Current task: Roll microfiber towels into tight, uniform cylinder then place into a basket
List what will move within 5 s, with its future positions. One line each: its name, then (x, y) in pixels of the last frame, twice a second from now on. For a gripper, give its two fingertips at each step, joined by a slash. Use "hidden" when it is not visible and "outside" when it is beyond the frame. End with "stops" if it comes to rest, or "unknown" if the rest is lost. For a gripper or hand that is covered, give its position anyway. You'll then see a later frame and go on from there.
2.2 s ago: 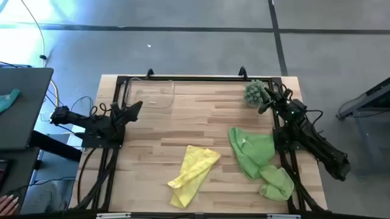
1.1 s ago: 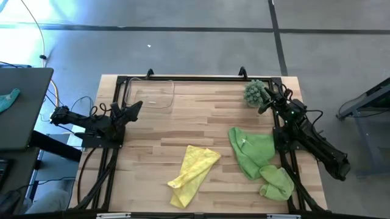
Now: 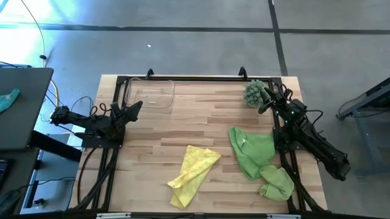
robot's left gripper: (141, 102)/(143, 102) (141, 102)/(143, 102) (141, 102)/(143, 102) (141, 102)/(143, 102) (141, 102)/(143, 102) (142, 101)/(142, 101) (139, 98)/(139, 99) (133, 97)/(134, 100) (130, 90)/(131, 95) (164, 107)/(166, 113) (192, 128)/(194, 133)
robot's right gripper: (260, 91)/(264, 88) (260, 91)/(264, 88) (260, 91)/(264, 88) (260, 91)/(264, 88) (260, 91)/(264, 88) (260, 91)/(264, 88) (260, 91)/(264, 88) (260, 91)/(264, 88) (260, 91)/(264, 88) (261, 87)/(265, 85) (265, 84)/(267, 82)

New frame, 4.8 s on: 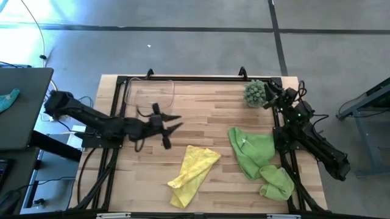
yellow microfiber towel: (193, 173) (193, 173) (194, 164) (196, 154) (197, 145) stops
robot's left gripper: (183, 118)/(185, 124) (198, 141)/(199, 146) (197, 151)/(199, 156) (201, 135)/(202, 139) (203, 121)/(205, 125) (199, 145)/(200, 149) (182, 158)/(182, 163) (181, 154)/(180, 159) (180, 156)/(180, 160) (181, 157)/(181, 157) (186, 155)/(186, 155)
robot's right gripper: (265, 84)/(267, 82) (264, 86)/(265, 84) (266, 88)/(267, 85) (265, 92)/(265, 88) (266, 94)/(266, 90) (263, 91)/(263, 87) (245, 94)/(245, 89) (241, 102)/(241, 97) (239, 107)/(239, 101) (228, 117)/(227, 112) (217, 125)/(216, 119)

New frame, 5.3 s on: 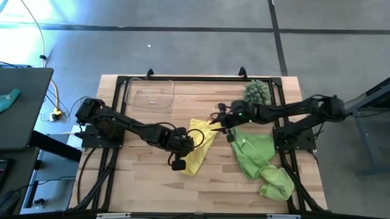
robot's right gripper: (210, 130)/(208, 125) (205, 130)/(203, 125) (205, 132)/(203, 128) (206, 127)/(204, 122) (208, 128)/(206, 124) (209, 129)/(208, 124) (211, 127)/(210, 124) (210, 125)/(210, 124) (215, 121)/(215, 120) (221, 137)/(222, 136) (213, 138)/(212, 134)

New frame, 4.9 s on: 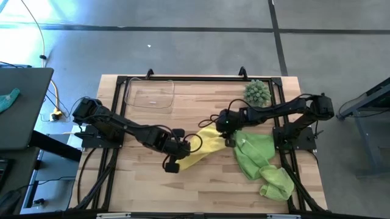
robot's left gripper: (184, 154)/(184, 154) (187, 148)/(187, 148) (188, 142)/(188, 142) (189, 139)/(189, 139) (187, 146)/(187, 147) stops
robot's right gripper: (217, 137)/(217, 133) (202, 142)/(201, 138) (201, 150)/(198, 145) (211, 150)/(208, 146) (225, 149)/(223, 145) (234, 153)/(232, 149) (234, 148)/(232, 144) (219, 145)/(217, 138) (221, 150)/(218, 144) (230, 151)/(229, 148) (231, 146)/(231, 146)

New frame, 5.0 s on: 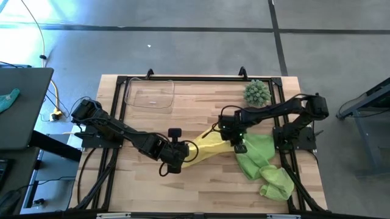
yellow microfiber towel: (206, 145) (205, 142) (196, 124) (192, 114) (189, 112) (188, 113) (188, 121) (189, 138) (195, 147) (195, 146) (195, 142)
robot's left gripper: (186, 149)/(186, 149) (184, 137)/(184, 137) (172, 111)/(172, 111) (166, 106)/(166, 106) (167, 118)/(167, 118) (165, 113)/(165, 113) (166, 128)/(166, 128) (175, 161)/(175, 161) (177, 166)/(177, 167) (171, 153)/(171, 153) (173, 140)/(173, 140)
robot's right gripper: (231, 146)/(231, 146) (231, 131)/(231, 131) (220, 106)/(220, 106) (215, 93)/(215, 92) (212, 106)/(212, 106) (209, 101)/(209, 101) (209, 114)/(209, 114) (216, 148)/(216, 148) (221, 157)/(221, 157) (218, 147)/(218, 147) (216, 138)/(216, 138)

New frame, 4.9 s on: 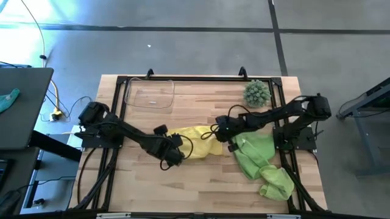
robot's left gripper: (172, 141)/(172, 141) (172, 134)/(172, 134) (171, 129)/(171, 129) (171, 130)/(172, 130) (171, 128)/(172, 130) (163, 124)/(165, 128) (172, 132)/(174, 135) (173, 136)/(174, 140) (175, 155)/(176, 159) (178, 150)/(179, 154) (181, 151)/(182, 154)
robot's right gripper: (216, 138)/(216, 138) (214, 133)/(214, 133) (214, 130)/(214, 130) (216, 125)/(215, 122) (218, 135)/(218, 130) (218, 142)/(217, 137) (224, 134)/(224, 129) (219, 135)/(219, 131) (221, 132)/(221, 127) (215, 130)/(215, 125) (203, 131)/(204, 126)

